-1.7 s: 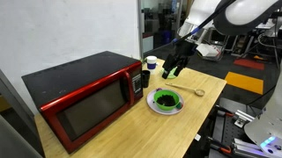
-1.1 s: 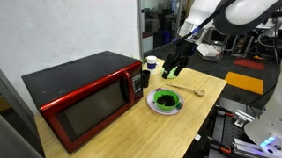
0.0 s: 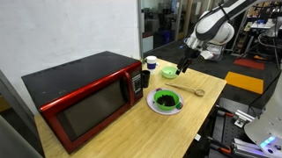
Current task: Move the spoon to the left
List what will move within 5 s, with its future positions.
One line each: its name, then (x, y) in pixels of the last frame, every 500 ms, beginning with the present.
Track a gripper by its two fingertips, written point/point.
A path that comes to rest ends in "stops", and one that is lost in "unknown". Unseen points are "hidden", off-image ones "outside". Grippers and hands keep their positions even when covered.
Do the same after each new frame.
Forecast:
wooden spoon: (186, 89) (186, 89) (186, 89) (186, 89) (186, 89) (186, 89) (186, 89) (186, 89) (185, 86) (184, 82) (183, 76)
gripper: (183, 72)/(178, 74) (187, 78)/(183, 82) (187, 81)/(183, 86) (185, 83)/(182, 89) (186, 83)/(183, 88) (187, 84)/(184, 89) (188, 86)/(185, 91) (188, 87)/(186, 91) (187, 89)/(186, 91) (184, 86)/(184, 87) (184, 77)/(183, 78)

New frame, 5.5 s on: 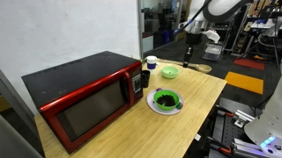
wooden spoon: (185, 65) (182, 67) (175, 75) (161, 99) (153, 120) (151, 134) (150, 138) (151, 136) (151, 134) stops
gripper: (185, 65)/(185, 67) (184, 62)/(185, 63) (178, 75)/(180, 77) (165, 102)/(167, 104) (157, 121)/(158, 124) (153, 134)/(155, 138) (157, 140)/(159, 144) (157, 136)/(158, 140) (153, 131)/(154, 136) (148, 120)/(150, 133) (150, 97)/(151, 110)

